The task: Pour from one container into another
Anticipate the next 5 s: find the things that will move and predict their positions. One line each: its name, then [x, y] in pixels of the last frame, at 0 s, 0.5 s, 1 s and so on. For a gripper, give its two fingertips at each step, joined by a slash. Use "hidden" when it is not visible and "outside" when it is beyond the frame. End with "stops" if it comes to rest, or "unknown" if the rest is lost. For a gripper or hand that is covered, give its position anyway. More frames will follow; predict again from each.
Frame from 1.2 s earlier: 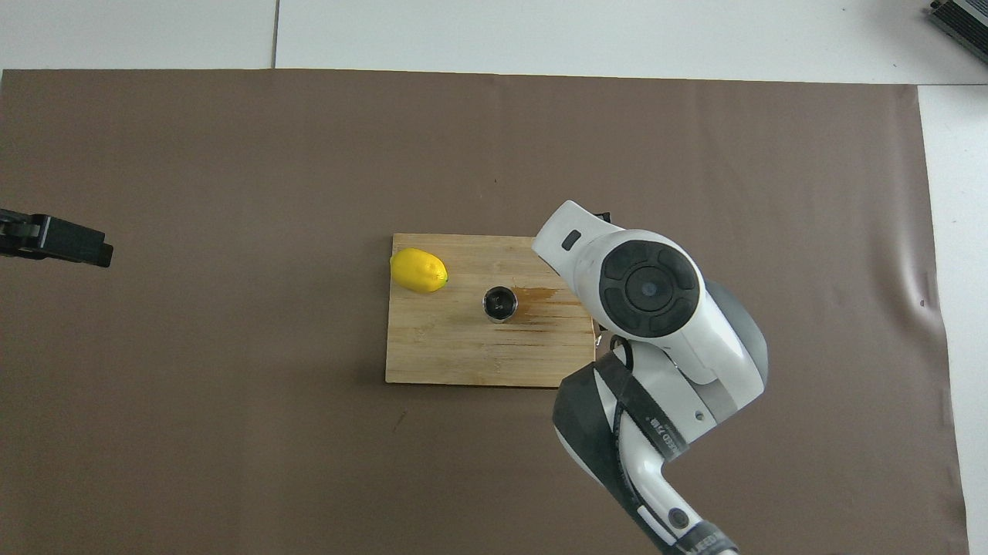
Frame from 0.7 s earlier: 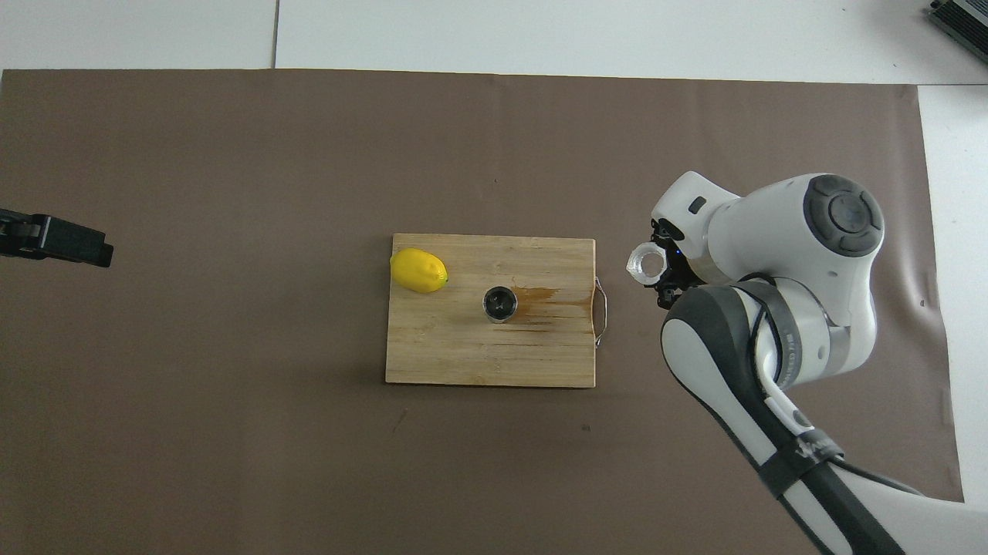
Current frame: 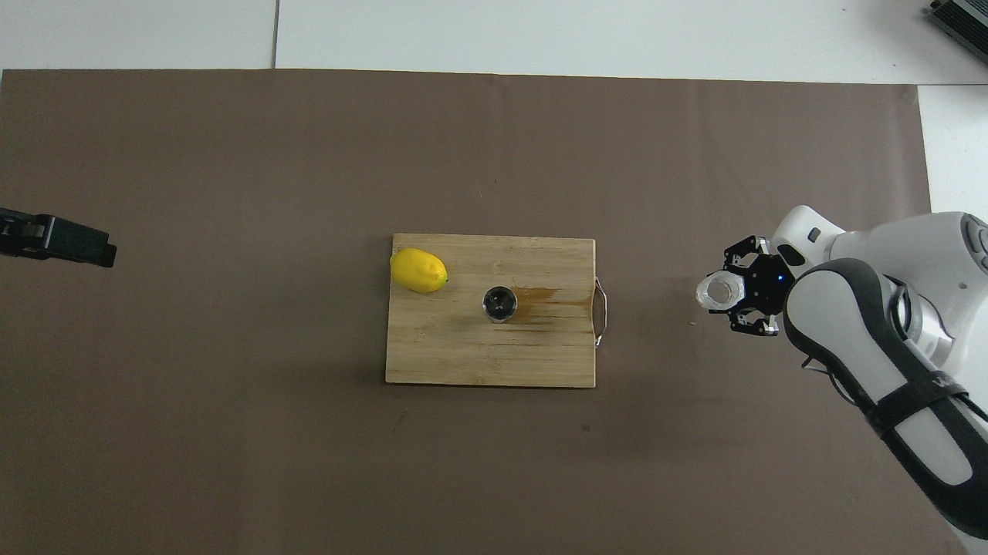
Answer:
small clear glass: [718, 291] [735, 312] [738, 320] stops
robot's right gripper: [710, 280]/[713, 310] [724, 299]/[726, 329] [727, 308]/[729, 337] [727, 300]/[731, 344] [735, 295]/[738, 349] [763, 281]/[754, 337] [803, 255]/[762, 306] [858, 240]/[789, 260] [917, 251]/[833, 243] [916, 261]/[832, 252] [908, 269]/[824, 261]

